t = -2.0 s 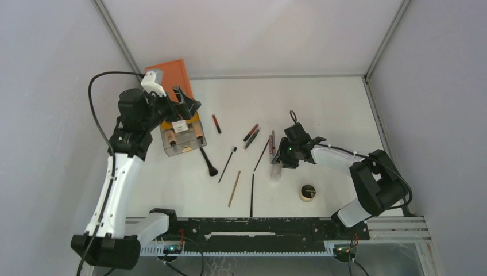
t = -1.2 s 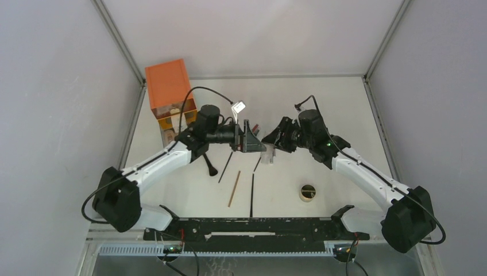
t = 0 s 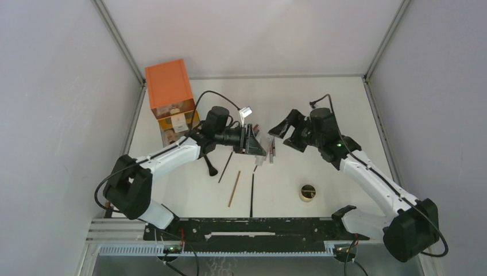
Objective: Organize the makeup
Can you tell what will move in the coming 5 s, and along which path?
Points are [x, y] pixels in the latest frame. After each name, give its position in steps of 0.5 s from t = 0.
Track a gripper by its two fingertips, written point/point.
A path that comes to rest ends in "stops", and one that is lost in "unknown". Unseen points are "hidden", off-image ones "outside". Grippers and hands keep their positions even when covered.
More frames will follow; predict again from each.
small clear bottle: [261, 153] [191, 137] [181, 140] [183, 140] [183, 138] [179, 136] [174, 133] stops
robot's left gripper: [261, 153]/[265, 153] [193, 136]/[200, 133] [180, 142]/[187, 138] [183, 138]/[189, 133] [187, 138]/[192, 132] [179, 138]/[183, 131] [177, 136]/[181, 130] [174, 129]/[178, 122] [173, 131]/[178, 125] [171, 134]/[176, 128] [160, 130]/[173, 115]
robot's right gripper: [270, 131]/[284, 141] [297, 126]/[311, 137] [296, 128]/[310, 139] [297, 130]/[311, 141] [297, 131]/[311, 141] [296, 131]/[310, 142] [296, 131]/[310, 142] [295, 131]/[309, 142] [295, 132]/[309, 143] [295, 132]/[309, 142] [297, 136]/[312, 146]

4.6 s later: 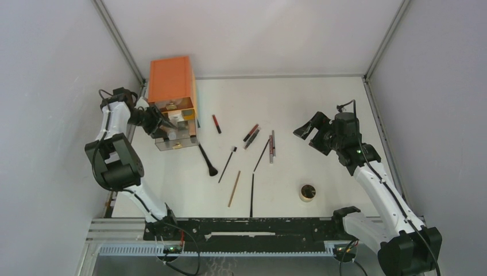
small clear bottle: [174, 129] [176, 130] [178, 132] [179, 132] [179, 133] [183, 127] hidden hidden hidden [185, 127] [185, 127]
round powder jar with shiny lid: [307, 192] [307, 192] [307, 192] [307, 192] [307, 192] [307, 192] [307, 192] [298, 189] [275, 182] [267, 178] [266, 179]
robot's left gripper: [171, 135]/[176, 128] [159, 128]/[172, 113] [177, 129]/[196, 123] [179, 130]/[194, 126] [181, 133]/[182, 132] [185, 135]/[185, 135] [202, 122]/[216, 124] [208, 129]/[231, 132] [213, 135]/[235, 137] [248, 163]/[266, 174] [261, 169]/[276, 179]
robot's right gripper: [295, 132]/[309, 142] [297, 138]/[313, 149] [298, 151]/[315, 160] [295, 154]/[313, 162] [295, 153]/[312, 162] [293, 153]/[310, 161] [302, 159]/[320, 169] [298, 184]/[316, 194] [272, 169]/[288, 177] [311, 156]/[326, 169] [310, 159]/[325, 172]

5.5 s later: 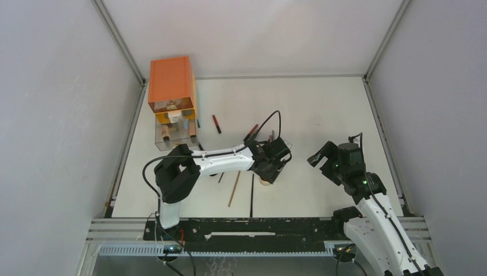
round powder jar with shiny lid: [266, 178] [233, 153] [171, 120] [173, 125] [172, 127] stops
robot's left gripper: [262, 173]/[272, 180] [232, 139]/[244, 143] [162, 123]/[175, 118] [165, 126]/[177, 121] [164, 126]/[176, 121] [162, 126]/[175, 120] [159, 130]/[174, 123] [162, 133]/[168, 129] [160, 140]/[160, 140] [161, 130]/[161, 130] [158, 125]/[158, 125]

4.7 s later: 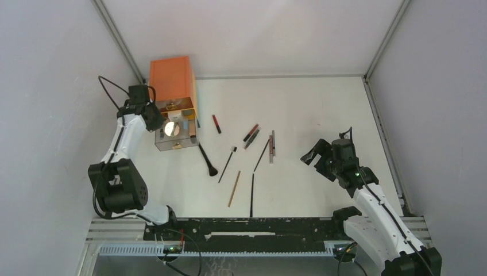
robot's left gripper: [162, 125]/[162, 125] [159, 132]/[159, 132] [162, 140]/[162, 140] [164, 128]/[164, 128] [163, 116]/[163, 116] [167, 120]/[171, 119] [165, 117]/[170, 115] [165, 122]/[170, 120] [163, 119]/[168, 117] [169, 126]/[174, 124] [176, 151]/[181, 149]
robot's right gripper: [302, 159]/[318, 169] [299, 160]/[315, 170] [299, 160]/[315, 170] [298, 159]/[314, 169] [297, 160]/[313, 169] [297, 160]/[313, 169] [296, 161]/[312, 170] [295, 161]/[311, 170] stops

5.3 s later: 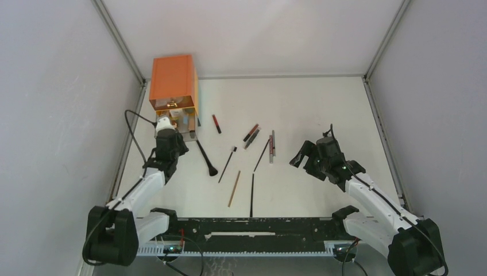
orange drawer organizer: [175, 90] [175, 90] [175, 90] [175, 90] [177, 91] [181, 91] [186, 91] stops
clear drawer with gold handle: [176, 127] [176, 115] [176, 111] [176, 111] [178, 111] [185, 110] [193, 109] stops
red lip gloss with black cap: [216, 124] [216, 124] [216, 124] [216, 124] [216, 124] [224, 123] [237, 121] [245, 119] stops
robot's left gripper: [178, 143]/[182, 141] [180, 100]/[184, 99] [131, 96]/[147, 86] [138, 93]/[151, 83] [151, 95]/[156, 90] [169, 101]/[177, 95] [191, 103]/[199, 102] [205, 124]/[209, 125] [199, 120]/[201, 120] [200, 117]/[206, 117] [185, 129]/[200, 123]
robot's right gripper: [291, 162]/[308, 171] [292, 162]/[309, 171] [290, 162]/[307, 170] [279, 139]/[295, 147] [279, 143]/[296, 150] [279, 145]/[296, 151] [277, 146]/[295, 152] [283, 141]/[300, 148] [293, 129]/[305, 137] [292, 141]/[306, 150] [288, 141]/[303, 149]

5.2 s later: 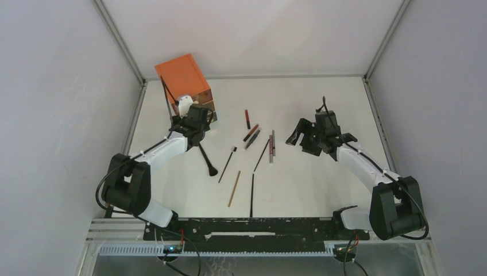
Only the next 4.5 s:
robot's left gripper: [183, 130]/[199, 124] [185, 135]/[197, 129] [169, 107]/[181, 98] [158, 95]/[167, 87] [167, 96]/[172, 92] [170, 103]/[174, 99] [178, 103]/[182, 99] stops
robot's right gripper: [287, 142]/[302, 149] [286, 144]/[301, 151] [271, 144]/[285, 150] [262, 140]/[275, 147] [236, 114]/[246, 124] [216, 112]/[224, 122] [213, 116]/[220, 125] [211, 114]/[217, 122] [212, 114]/[216, 120] [216, 115]/[222, 124]

